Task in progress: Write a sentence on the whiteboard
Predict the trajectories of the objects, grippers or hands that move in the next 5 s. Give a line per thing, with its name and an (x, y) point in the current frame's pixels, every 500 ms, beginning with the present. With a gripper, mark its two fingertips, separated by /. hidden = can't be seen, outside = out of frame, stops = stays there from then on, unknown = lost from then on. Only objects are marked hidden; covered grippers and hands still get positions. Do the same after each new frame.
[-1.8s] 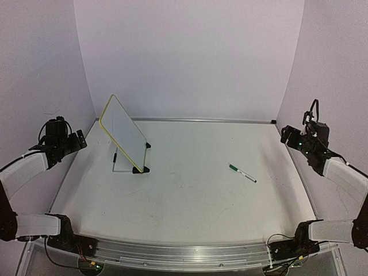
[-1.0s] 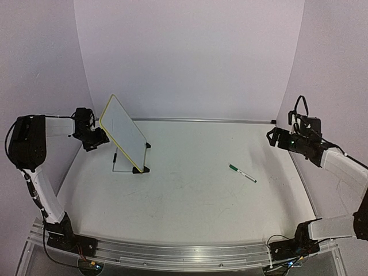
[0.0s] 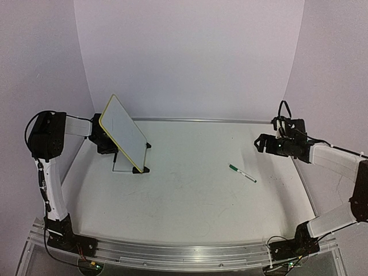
yellow-framed whiteboard: (124, 136) (129, 135) (147, 143) (153, 146) (154, 146) (154, 146) (154, 142) (159, 140) (168, 137) (178, 134) (181, 133)
left gripper: (121, 148)/(120, 147) (127, 147)/(125, 146) (141, 148)/(140, 147) (140, 149)/(139, 148) (134, 147)/(133, 146) (129, 143)/(129, 141) (127, 141)/(126, 140) (124, 141)/(123, 140) (119, 142)/(118, 140) (114, 142)/(114, 141) (119, 148)/(119, 147)
right gripper: (254, 144)/(255, 143) (246, 147)/(247, 145) (215, 162)/(216, 161) (194, 171)/(195, 169) (185, 173)/(187, 170) (182, 171)/(185, 167) (181, 171)/(184, 168) (185, 170)/(189, 167) (193, 169)/(196, 167) (200, 168)/(203, 167) (220, 168)/(225, 166)

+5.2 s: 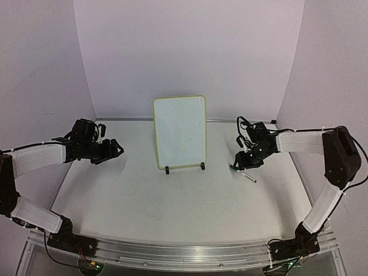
white marker: (244, 174) (244, 174) (244, 175) (231, 173) (216, 170) (210, 166) (207, 166) hidden hidden hidden hidden
green marker cap: (233, 168) (234, 168) (234, 168) (222, 169) (205, 173) (204, 174) (203, 174) hidden hidden hidden hidden
left gripper: (124, 151)/(123, 150) (126, 154)/(126, 153) (128, 155)/(128, 154) (147, 155)/(146, 154) (169, 155)/(168, 154) (169, 156)/(169, 155) (167, 160)/(166, 159) (162, 165)/(162, 164) (159, 166)/(158, 165) stops
right gripper: (233, 168)/(239, 165) (238, 174)/(244, 170) (242, 175)/(245, 172) (228, 174)/(230, 172) (212, 172)/(213, 169) (213, 165)/(216, 163) (209, 169)/(216, 167) (200, 174)/(209, 174) (201, 176)/(208, 176) (206, 178)/(210, 178) (222, 183)/(226, 183)

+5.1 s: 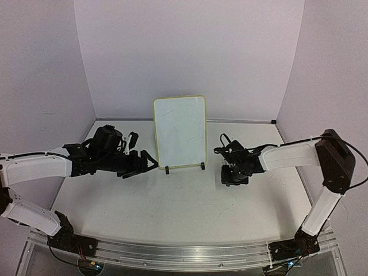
white marker: hidden (203, 158) (178, 153) (167, 154) (158, 150) (146, 149) (141, 156) (154, 170) (167, 181) (172, 182) (177, 175)
green marker cap: hidden (197, 170) (187, 171) (177, 172) (175, 180) (175, 187) hidden hidden (179, 201) stops
left gripper: (158, 166)/(158, 164) (170, 156)/(169, 153) (174, 151)/(174, 147) (170, 152)/(170, 149) (160, 148)/(160, 146) (148, 146)/(147, 144) (143, 153)/(142, 152) (157, 168)/(156, 166) (170, 179)/(170, 177) (176, 180)/(176, 178) (179, 179)/(179, 176)
right gripper: (226, 185)/(229, 185) (207, 173)/(208, 171) (183, 168)/(184, 166) (172, 169)/(173, 166) (171, 176)/(172, 174) (172, 190)/(173, 188) (172, 200)/(175, 198) (173, 181)/(175, 178) (174, 164)/(175, 160) (171, 164)/(171, 161) (177, 158)/(178, 155)

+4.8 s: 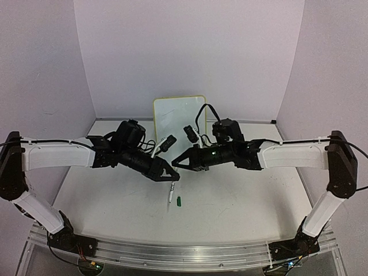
white marker: (174, 182) (185, 162) (185, 163) (185, 163) (182, 172) (181, 181) (182, 188) (182, 191) (180, 193) stops
left gripper: (178, 179)/(178, 177) (181, 178)/(181, 175) (181, 175)/(181, 173) (181, 176)/(181, 174) (177, 183)/(177, 181) (174, 190)/(175, 188) (173, 197)/(174, 194) (172, 200)/(174, 197) (171, 202)/(172, 200) (169, 203)/(170, 201) (168, 204)/(169, 202)
right gripper: (172, 164)/(173, 162) (188, 144)/(189, 142) (189, 145)/(190, 144) (190, 145)/(190, 144) (187, 163)/(187, 161) (185, 176)/(183, 173) (186, 187)/(180, 181) (184, 190)/(178, 184) (182, 191)/(177, 187) (181, 192)/(177, 189) (181, 194)/(178, 191)

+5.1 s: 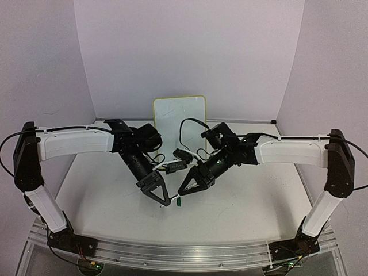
white marker: (179, 195) (187, 182) (203, 154) (205, 139) (195, 128) (184, 119) (180, 114) (175, 109) (172, 108) stops
left gripper: (167, 205)/(169, 202) (161, 189)/(163, 186) (147, 151)/(147, 148) (141, 126)/(141, 124) (140, 116)/(140, 114) (151, 111)/(151, 108) (156, 113)/(155, 110) stops
right gripper: (181, 194)/(179, 191) (189, 182)/(187, 180) (203, 155)/(202, 153) (203, 139)/(203, 138) (193, 129)/(193, 127) (183, 120)/(183, 118) (178, 115)/(178, 113) (174, 110)/(174, 108) (170, 108)/(170, 107) stops

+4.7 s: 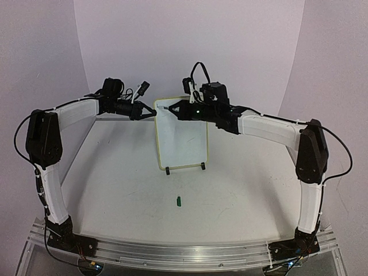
white marker: (171, 109) (171, 109) (172, 110) (171, 111) (172, 112) (175, 111) (175, 110) (176, 108) (176, 107) (175, 114) (176, 117)
right gripper: (169, 109)/(169, 108) (170, 109)/(170, 108) (171, 110)/(171, 108) (170, 111)/(170, 109) (169, 112)/(169, 111) (173, 111)/(173, 110) (173, 110)/(173, 108) (174, 108)/(174, 106) (174, 107)/(174, 105) (173, 114)/(173, 112) (174, 117)/(174, 115)

